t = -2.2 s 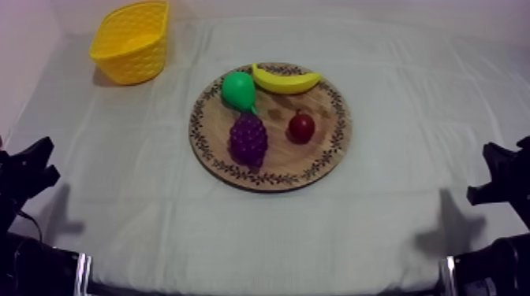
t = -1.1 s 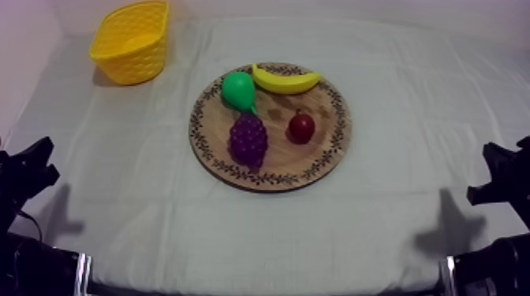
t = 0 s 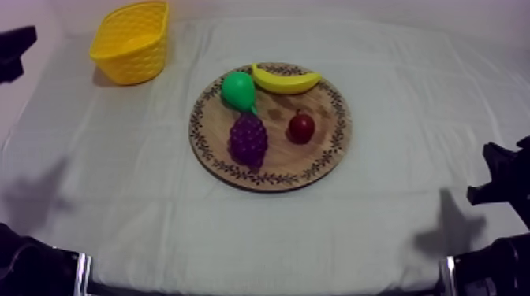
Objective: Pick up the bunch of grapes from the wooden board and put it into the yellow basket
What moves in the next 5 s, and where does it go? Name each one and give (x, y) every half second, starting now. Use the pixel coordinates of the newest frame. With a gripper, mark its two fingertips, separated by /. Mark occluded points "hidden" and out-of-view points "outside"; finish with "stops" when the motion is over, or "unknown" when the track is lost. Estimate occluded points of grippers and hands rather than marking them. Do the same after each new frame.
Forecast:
robot's left gripper: (34, 48)/(34, 48) outside outside (213, 39)/(213, 39) (213, 64)/(213, 64) (197, 72)/(232, 74) (184, 76)/(247, 80) (195, 102)/(252, 110) (212, 118)/(264, 130) (220, 122)/(271, 134) (223, 124)/(262, 134)

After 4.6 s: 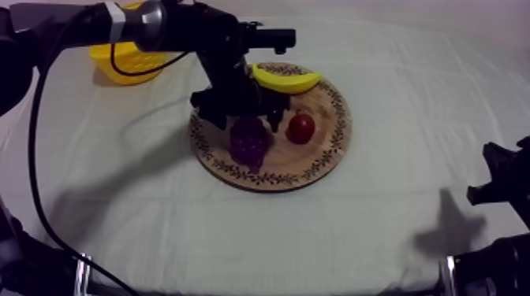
purple bunch of grapes: (248, 141) (243, 143) (239, 144) (233, 145) (176, 119) (101, 86) (93, 42) (103, 4) (125, 15) (141, 44) (134, 45)
robot's left gripper: (220, 122)/(270, 134) (220, 128)/(259, 137) (217, 140)/(253, 150) (214, 140)/(251, 150) (165, 121)/(206, 127) (85, 99)/(121, 96) (65, 42)/(99, 30) (93, 20)/(124, 10) (105, 16)/(135, 6) (105, 14)/(139, 4) (109, 9)/(133, 3)

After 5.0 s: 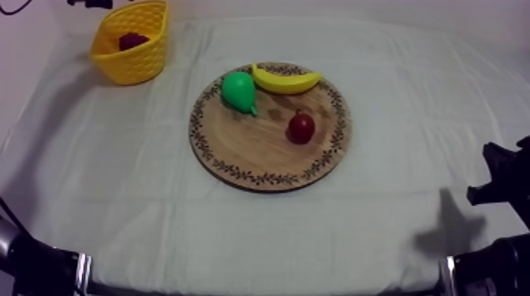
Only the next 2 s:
robot's left gripper: (109, 9)/(133, 3) (90, 38)/(95, 36) (68, 118)/(68, 118) (68, 165)/(68, 165) (58, 152)/(58, 152)

